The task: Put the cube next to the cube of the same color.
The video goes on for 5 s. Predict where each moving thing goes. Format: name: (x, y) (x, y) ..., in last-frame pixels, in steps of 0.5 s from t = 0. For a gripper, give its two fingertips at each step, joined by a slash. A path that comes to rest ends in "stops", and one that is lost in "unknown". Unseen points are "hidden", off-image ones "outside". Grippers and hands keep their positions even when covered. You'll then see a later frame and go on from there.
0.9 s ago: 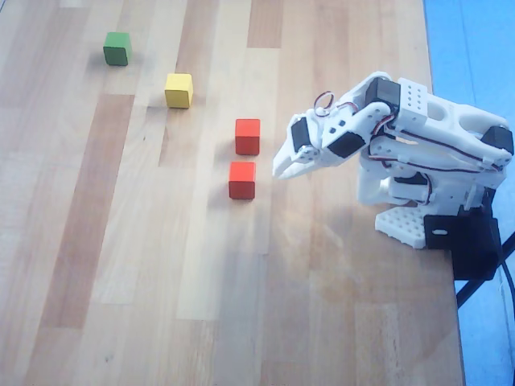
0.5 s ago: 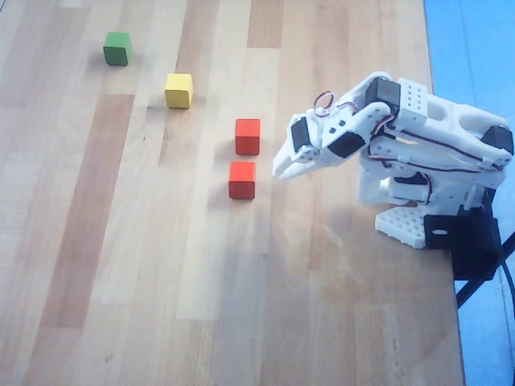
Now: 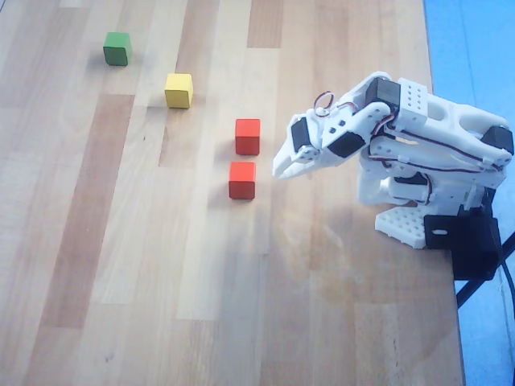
white robot gripper: (274, 175)/(280, 178) (274, 175)/(280, 178) (274, 175)/(280, 178) (273, 175)/(278, 177) (275, 165)/(282, 167) (273, 135)/(280, 136) (259, 137)/(270, 137) (230, 151)/(259, 150) (210, 166)/(267, 165) (218, 182)/(268, 180) (232, 180)/(264, 177)

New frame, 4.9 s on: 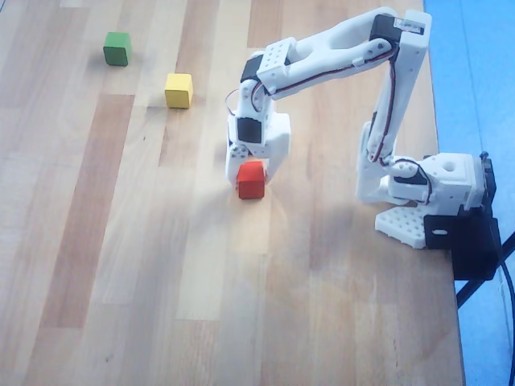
red cube: (251, 180) (239, 150) (242, 92) (249, 88) (247, 94) (245, 101) (245, 106) stops
white robot gripper: (235, 186)/(266, 183) (221, 156)/(257, 153) (224, 98)/(258, 92) (234, 92)/(265, 92) (230, 99)/(263, 100) (225, 105)/(262, 107) (225, 110)/(262, 111) (229, 111)/(266, 110) (251, 141)/(274, 141) (272, 171)/(282, 172) (276, 175)/(282, 177)

